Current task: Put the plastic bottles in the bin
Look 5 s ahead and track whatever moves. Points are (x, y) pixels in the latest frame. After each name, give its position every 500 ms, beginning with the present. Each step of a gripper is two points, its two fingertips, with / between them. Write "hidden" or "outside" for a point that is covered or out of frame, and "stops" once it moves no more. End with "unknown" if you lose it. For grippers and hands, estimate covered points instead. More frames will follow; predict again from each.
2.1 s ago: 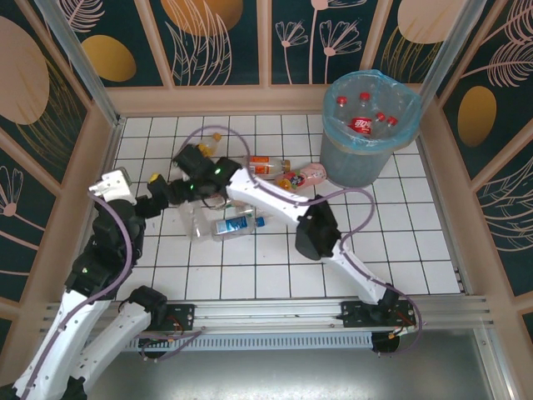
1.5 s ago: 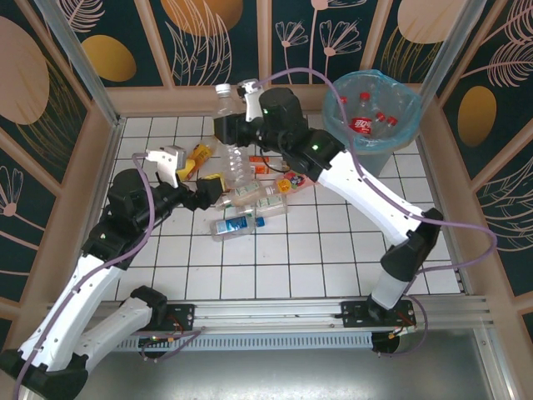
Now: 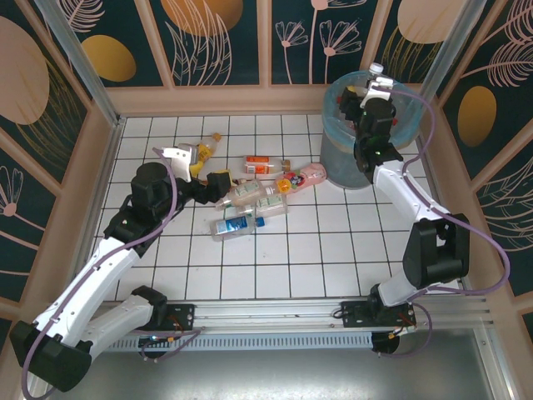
large clear bottle with white cap: (363, 103) (349, 108) stops
robot's left gripper: (203, 164)/(229, 171) (202, 164)/(228, 171) (201, 166)/(227, 173) (200, 167)/(226, 174) (199, 169)/(225, 176) (193, 173)/(221, 179) (183, 186)/(212, 188) (180, 197)/(209, 197) stops
robot's right gripper: (353, 88)/(377, 93) (351, 92)/(374, 97) (348, 88)/(364, 93) (348, 99)/(361, 104) (344, 101)/(358, 107) (335, 84)/(354, 88) (260, 163)/(276, 146) (284, 187)/(298, 168) (286, 190)/(297, 168) (282, 188)/(291, 166) (284, 195)/(291, 177)

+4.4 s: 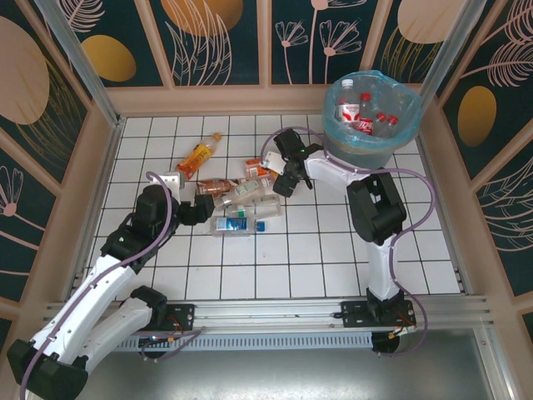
pink bottle with colourful label: (292, 179) (295, 183) (294, 179) (305, 128) (360, 84) (386, 98) (382, 119) (382, 119) hidden hidden hidden
robot's left gripper: (180, 197)/(208, 196) (181, 197)/(209, 197) (182, 195)/(210, 195) (199, 176)/(225, 181) (209, 163)/(233, 170) (205, 170)/(229, 177) (203, 170)/(228, 177) (202, 171)/(227, 177) (201, 173)/(227, 176) (204, 175)/(229, 179) (206, 180)/(231, 183)
robot's right gripper: (282, 189)/(291, 166) (284, 195)/(292, 176) (284, 187)/(291, 172) (279, 133)/(294, 118) (360, 74)/(384, 74) (382, 86)/(405, 90) (378, 88)/(410, 96) (382, 77)/(402, 83) (362, 61)/(376, 65) (371, 84)/(380, 86) (382, 95)/(390, 98)

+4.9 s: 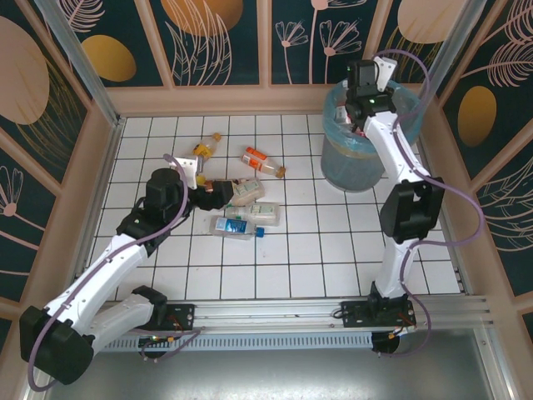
large clear bottle with white cap: (347, 113) (355, 118) hidden (356, 119) stops
clear bottle with blue cap and label: (235, 227) (235, 227) (235, 227) (235, 227) (235, 227) (235, 227) (235, 226) (234, 224) (267, 191) (348, 110) (378, 116)
cola bottle with red cap: (364, 126) (369, 136) stops
robot's left gripper: (206, 178)/(231, 182) (207, 180)/(232, 184) (198, 175)/(225, 178) (179, 179)/(209, 177) (174, 194)/(202, 187) (165, 191)/(194, 183) (165, 191)/(194, 182) (162, 191)/(191, 183) (152, 169)/(181, 163) (242, 133)/(264, 142) (288, 141)/(306, 156)
robot's right gripper: (379, 90)/(387, 93) (391, 104)/(402, 110) (357, 79)/(377, 87) (252, 156)/(268, 144) (224, 226)/(234, 206) (224, 230)/(233, 209) (223, 231)/(230, 212) (221, 234)/(226, 219) (223, 193)/(231, 180) (344, 91)/(362, 89) (382, 104)/(399, 108)

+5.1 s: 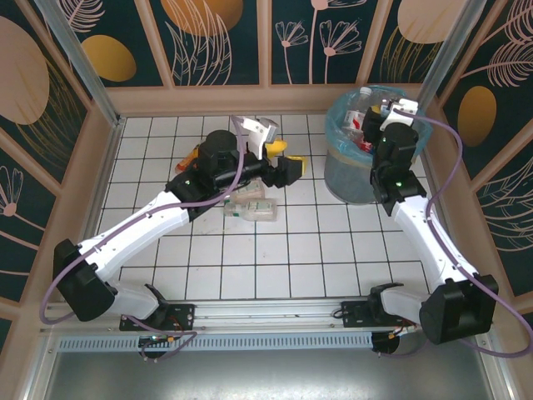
clear bottle with blue cap and label: (381, 122) (377, 138) (376, 145) (376, 146) (374, 147) hidden hidden hidden hidden hidden hidden
square clear bottle with pale label: (241, 192) (241, 192) (241, 192) (241, 192) (241, 192) (241, 192) (241, 192) (241, 192) (241, 192) (236, 185) (231, 177)
robot's left gripper: (287, 145)/(305, 159) (283, 148)/(303, 162) (281, 149)/(302, 163) (277, 156)/(298, 169) (275, 160)/(297, 173) (273, 164)/(294, 176) (271, 166)/(292, 179) (270, 160)/(293, 172) (245, 151)/(273, 160) (187, 174)/(219, 172) (185, 178)/(216, 175)
robot's right gripper: (377, 108)/(397, 113) (367, 118)/(392, 126) (397, 91)/(403, 95) (383, 126)/(384, 126) (374, 137)/(375, 137) (371, 140)/(371, 140) (368, 135)/(369, 135) (373, 105)/(380, 107) (296, 104)/(308, 103) (239, 195)/(249, 182) (240, 214)/(249, 199)

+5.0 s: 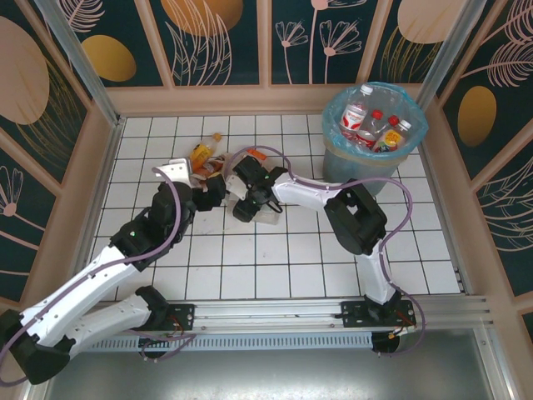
square clear bottle with green neck: (253, 212) (260, 191) (267, 170) (311, 142) (379, 133) (390, 136) (388, 139) (376, 139) (377, 138) hidden hidden
robot's left gripper: (184, 178)/(216, 175) (189, 176)/(222, 174) (194, 163)/(227, 163) (250, 129)/(278, 136) (265, 149)/(288, 159) (260, 159)/(284, 169) (259, 159)/(284, 170) (258, 161)/(284, 171) (256, 162)/(282, 173) (227, 155)/(258, 163) (194, 173)/(227, 174)
robot's right gripper: (240, 214)/(249, 199) (244, 219)/(252, 203) (244, 200)/(252, 187) (307, 103)/(326, 95) (390, 90)/(412, 91) (396, 107)/(415, 111) (395, 115)/(413, 120) (403, 93)/(428, 102) (390, 107)/(405, 112) (342, 86)/(362, 89) (261, 126)/(282, 122)

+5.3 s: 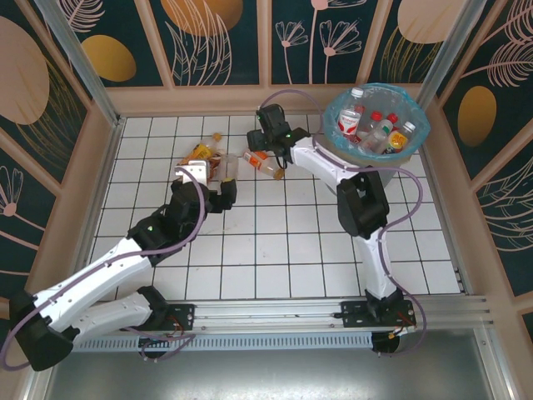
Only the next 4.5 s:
square clear bottle with green neck: (376, 138) (376, 138) (376, 138) (376, 138) (376, 138) (375, 138) (374, 140) (373, 143) (370, 148) (368, 150)
small bottle with orange label and gold cap: (262, 163) (261, 163) (261, 163) (261, 144) (309, 105) (389, 101) (384, 115) (382, 121) (382, 131) (383, 141)
cola bottle with red cap: (366, 133) (366, 133) (366, 133) (366, 133) (366, 133) (366, 133) (364, 134) (363, 137) (363, 142) (363, 144)
robot's left gripper: (194, 178)/(228, 179) (201, 178)/(233, 180) (200, 180)/(232, 181) (200, 178)/(232, 180) (226, 163)/(253, 168) (270, 159)/(292, 170) (273, 161)/(294, 171) (268, 167)/(290, 176) stops
robot's right gripper: (255, 138)/(275, 134) (251, 151)/(270, 148) (248, 161)/(266, 157) (246, 150)/(260, 147) (294, 61)/(316, 58) (389, 88)/(411, 92) (374, 102)/(394, 105) (376, 111)/(395, 115) (375, 122)/(394, 126) (375, 128)/(398, 133)

